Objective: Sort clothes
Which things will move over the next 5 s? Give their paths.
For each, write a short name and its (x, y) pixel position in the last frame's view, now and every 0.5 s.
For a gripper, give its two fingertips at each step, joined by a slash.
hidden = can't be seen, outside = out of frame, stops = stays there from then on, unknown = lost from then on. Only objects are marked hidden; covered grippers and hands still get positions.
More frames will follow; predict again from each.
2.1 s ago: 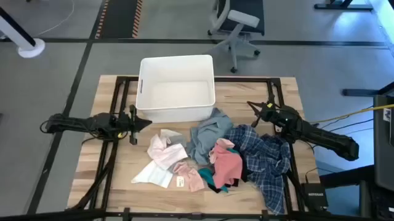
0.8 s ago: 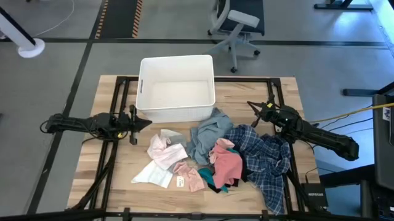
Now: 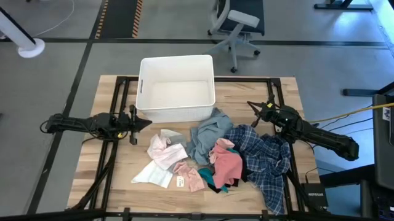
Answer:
robot's left gripper: (153, 123)/(153, 123) (153, 123)/(153, 123) (153, 122)/(153, 122) (152, 122)/(152, 122) (150, 123)/(150, 123) (163, 137)/(163, 137) (166, 152)/(166, 152) (156, 165)/(156, 165) (153, 173)/(153, 173) (152, 169)/(156, 174) (153, 170)/(158, 176)
robot's right gripper: (247, 102)/(248, 102) (247, 102)/(248, 102) (247, 102)/(248, 102) (246, 104)/(246, 104) (246, 105)/(246, 104) (246, 105)/(246, 104) (245, 105)/(245, 105) (243, 110)/(243, 110) stops

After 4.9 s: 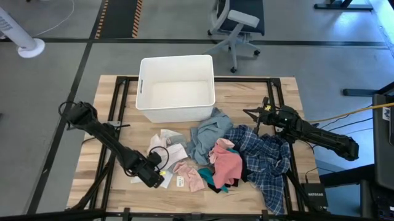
white cloth: (155, 173) (155, 174) (159, 177) (169, 177) (178, 168) (186, 150) (189, 122) (182, 95) (176, 74) (172, 82) (166, 98)
gray cloth: (175, 144) (175, 144) (174, 146) (174, 150) (176, 153) stops
pale pink cloth: (166, 150) (166, 150) (165, 152) (166, 156) (164, 157) (157, 156) (156, 153) stops
robot's left gripper: (153, 170)/(158, 176) (153, 170)/(156, 174) (159, 178)/(159, 178) (171, 178)/(171, 178) (180, 160)/(180, 161) (188, 137)/(188, 138) (187, 105)/(187, 105) (174, 63)/(174, 64) (171, 60)/(174, 65) (168, 73)/(174, 80) (159, 82)/(165, 88)

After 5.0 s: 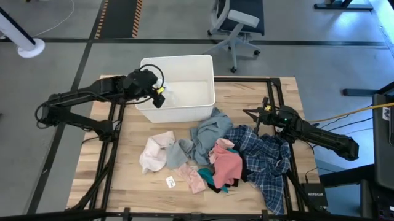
gray cloth: (179, 153) (179, 153) (179, 153) (179, 153) (179, 153) (179, 152) (182, 147) (181, 128) (174, 90) (172, 74) (168, 70)
robot's left gripper: (159, 82)/(165, 88) (157, 94)/(162, 99) (167, 126)/(170, 134) (172, 144)/(175, 153) (175, 136)/(180, 143) (176, 140)/(180, 147) (179, 143)/(179, 143) (183, 121)/(183, 121) (169, 74)/(169, 75) (163, 57)/(163, 58) (162, 56)/(163, 57)

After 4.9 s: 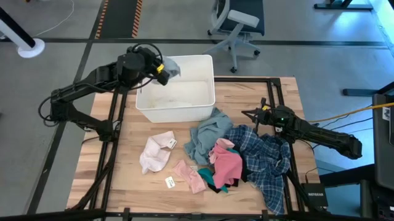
gray cloth: (167, 69) (172, 74) (169, 76) (169, 89) (169, 95) stops
pale pink cloth: (156, 151) (156, 151) (156, 151) (156, 151) (156, 151) (156, 151) (156, 151) (156, 151) (157, 152) (164, 159) (176, 162)
robot's left gripper: (161, 56)/(162, 57) (161, 57)/(164, 59) (159, 58)/(167, 63) (149, 67)/(157, 72) (160, 95)/(165, 103) (154, 132)/(158, 140) (143, 143)/(149, 149) (146, 147)/(151, 152) (148, 148)/(153, 154) (159, 159)/(159, 159) (177, 159)/(177, 160)

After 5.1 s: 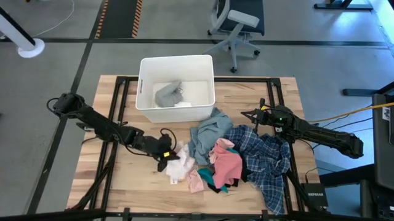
pale pink cloth: (179, 162) (190, 140) (184, 93) (179, 82) (177, 93) stops
peach pink cloth with tag: (191, 176) (190, 175) (190, 175) (190, 175) (190, 175) (190, 175) (190, 175) (190, 175) (191, 176) (192, 176) (190, 160)
robot's left gripper: (180, 157)/(180, 158) (186, 139)/(186, 140) (181, 90)/(182, 91) (173, 77)/(175, 80) (169, 80)/(176, 86) (178, 107)/(181, 117) (180, 149)/(180, 158) (178, 158)/(180, 166) (185, 162)/(186, 169) (184, 167)/(184, 168) (186, 152)/(186, 153)

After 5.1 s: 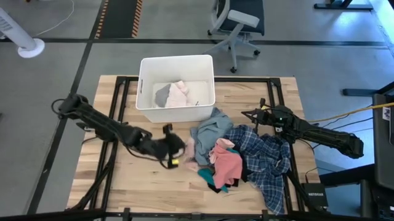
peach pink cloth with tag: (190, 155) (190, 112) (172, 73) (171, 83) (169, 92) (168, 97) stops
robot's left gripper: (187, 144)/(187, 145) (188, 105)/(188, 105) (166, 60)/(166, 60) (168, 65)/(168, 65) (165, 79)/(169, 82) (179, 99)/(183, 107) (183, 108)/(185, 116) (188, 112)/(190, 121) (186, 120)/(188, 129) stops
robot's right gripper: (241, 113)/(241, 113) (241, 113)/(241, 112) (241, 113)/(242, 112) (241, 113)/(241, 112) (241, 114)/(241, 113) (241, 114)/(241, 113) (241, 112)/(241, 111) (242, 110)/(242, 110) (240, 113)/(240, 113) (240, 110)/(240, 109) (230, 124)/(230, 123)

